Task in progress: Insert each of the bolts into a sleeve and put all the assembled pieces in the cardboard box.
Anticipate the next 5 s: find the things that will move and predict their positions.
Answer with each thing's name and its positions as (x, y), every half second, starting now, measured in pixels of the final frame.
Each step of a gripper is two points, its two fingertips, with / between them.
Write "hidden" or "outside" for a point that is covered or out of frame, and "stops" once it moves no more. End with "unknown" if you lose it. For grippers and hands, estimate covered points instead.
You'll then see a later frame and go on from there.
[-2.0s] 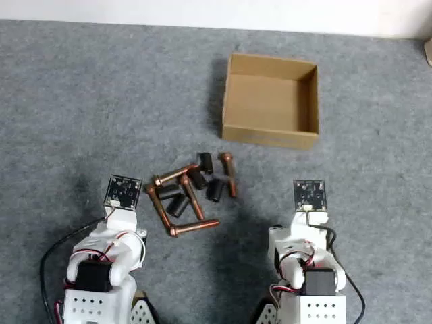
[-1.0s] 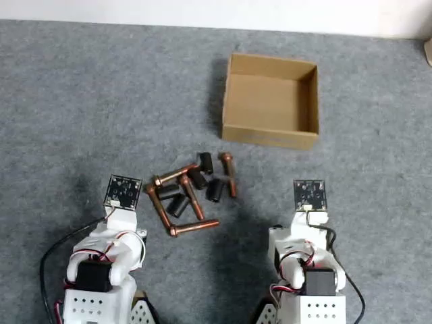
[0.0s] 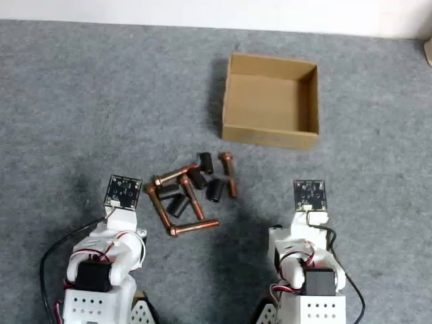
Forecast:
left gripper: (126, 220)/(132, 221) (126, 220)/(132, 221) (126, 220)/(132, 221) (126, 220)/(132, 221) (126, 220)/(132, 221) (126, 220)/(132, 221) (126, 220)/(132, 221) (126, 220)/(132, 221) (126, 220)/(132, 221) (115, 196)/(121, 196) (104, 171)/(111, 172)
right gripper: (279, 225)/(286, 225) (279, 225)/(286, 225) (279, 225)/(286, 225) (279, 225)/(286, 225) (279, 225)/(286, 225) (279, 225)/(286, 225) (279, 225)/(286, 225) (274, 226)/(282, 226) (269, 227)/(277, 226) (280, 216)/(289, 216) (291, 206)/(300, 207)

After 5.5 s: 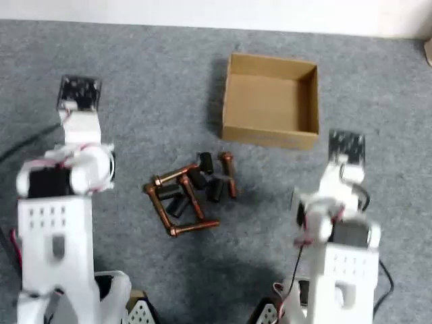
left gripper: (93, 147)/(101, 147) (108, 154)/(116, 154) (124, 161)/(132, 161) (124, 162)/(133, 162) (113, 163)/(121, 163) (104, 162)/(112, 160) (99, 161)/(107, 159) (95, 161)/(103, 159) stops
right gripper: (302, 196)/(312, 197) (274, 187)/(285, 190) (245, 179)/(259, 183) (229, 180)/(247, 184) (226, 188)/(246, 192) (212, 186)/(234, 188) (204, 183)/(225, 187) (202, 184)/(223, 188) (205, 186)/(225, 191) (203, 187)/(223, 192) (211, 189)/(227, 192)

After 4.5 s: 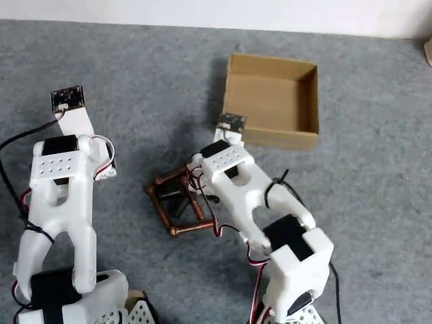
black sleeve: (215, 190) (218, 191) (221, 191) (224, 185) hidden (266, 154) (289, 172) (292, 180) (288, 190) stops
left gripper: (92, 161)/(101, 159) (92, 161)/(101, 159) (92, 161)/(101, 159) (92, 161)/(101, 159) (101, 162)/(109, 161) (117, 164)/(125, 163) (117, 172)/(126, 172) (141, 165)/(150, 166) (175, 145)/(189, 149) (197, 156)/(213, 159) (219, 167)/(237, 169)
right gripper: (203, 187)/(223, 192) (211, 189)/(227, 192) (214, 190)/(229, 192) (217, 185)/(232, 186) (222, 163)/(237, 163) (255, 155)/(273, 158) (278, 170)/(297, 176) (282, 178)/(300, 185) (277, 188)/(295, 194) stops

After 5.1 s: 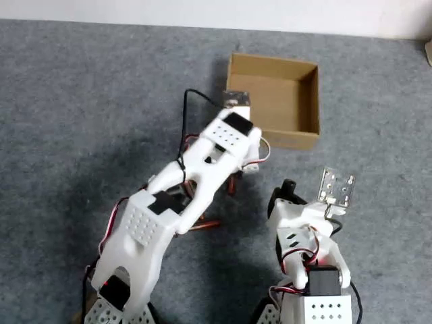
black sleeve: (288, 190) (288, 190) (288, 190) (296, 190) (296, 190) (296, 190) (257, 175) (218, 176) (214, 179) (218, 177) (218, 178)
copper bolt: (232, 171) (232, 173) (232, 175) (248, 162) (223, 167) (198, 210) (196, 159) (197, 127) (202, 133) (207, 140) (208, 143)
left gripper: (223, 169)/(242, 171) (225, 170)/(240, 171) (227, 171)/(237, 172) (244, 158)/(254, 160) (220, 160)/(230, 163) (194, 205)/(205, 209) (194, 158)/(206, 159) (195, 128)/(210, 128) (200, 134)/(214, 133) (204, 142)/(217, 140) (205, 145)/(219, 144)
right gripper: (277, 188)/(295, 194) (277, 188)/(295, 194) (277, 188)/(295, 194) (285, 188)/(302, 195) (285, 188)/(302, 195) (285, 188)/(302, 195) (246, 174)/(264, 177) (208, 175)/(225, 170) (204, 177)/(220, 170) (209, 175)/(225, 168) (208, 176)/(225, 169)

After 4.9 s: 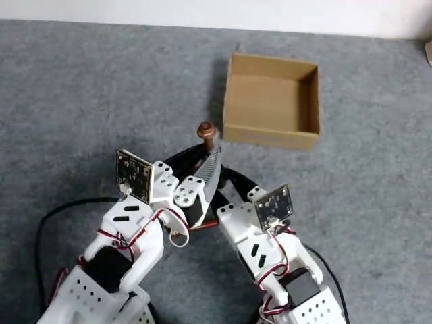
black sleeve: (218, 177) (217, 183) (217, 185) (222, 183) (229, 181) (229, 180) (236, 171) (256, 133) (277, 96) (278, 101) hidden
copper bolt: (208, 142) (208, 147) (209, 152) (217, 162) (229, 177) (230, 176) (237, 167) (257, 132) (277, 97) (278, 104) hidden
left gripper: (205, 144)/(219, 143) (204, 149)/(218, 148) (206, 153)/(220, 154) (211, 159)/(233, 164) (217, 168)/(255, 181) (214, 167)/(246, 175) (178, 152)/(187, 150) (159, 150)/(167, 147) (140, 147)/(148, 144) stops
right gripper: (209, 175)/(225, 168) (207, 182)/(223, 176) (207, 183)/(224, 177) (212, 181)/(230, 175) (219, 178)/(238, 174) (220, 177)/(239, 174) (227, 169)/(246, 164) (248, 131)/(265, 130) (269, 93)/(285, 95) (271, 100)/(286, 102) (274, 108)/(299, 111)

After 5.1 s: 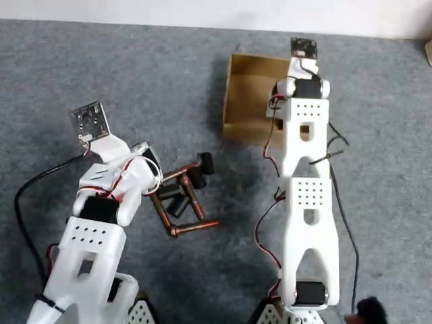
left gripper: (137, 146)/(145, 143) (137, 146)/(145, 143) (133, 147)/(142, 143) (125, 166)/(134, 162) (116, 193)/(125, 191) (99, 196)/(108, 196) (93, 194)/(103, 194) (111, 194)/(120, 200) (119, 189)/(128, 192) (127, 184)/(137, 184) (132, 181)/(142, 179)
right gripper: (274, 109)/(301, 113) (280, 70)/(320, 73) (301, 25)/(359, 25) (321, 78)/(394, 89) (293, 170)/(355, 170) (242, 189)/(286, 172) (181, 233)/(196, 206) (192, 217)/(213, 193) (200, 212)/(221, 191) (207, 207)/(229, 188) (212, 204)/(234, 187)

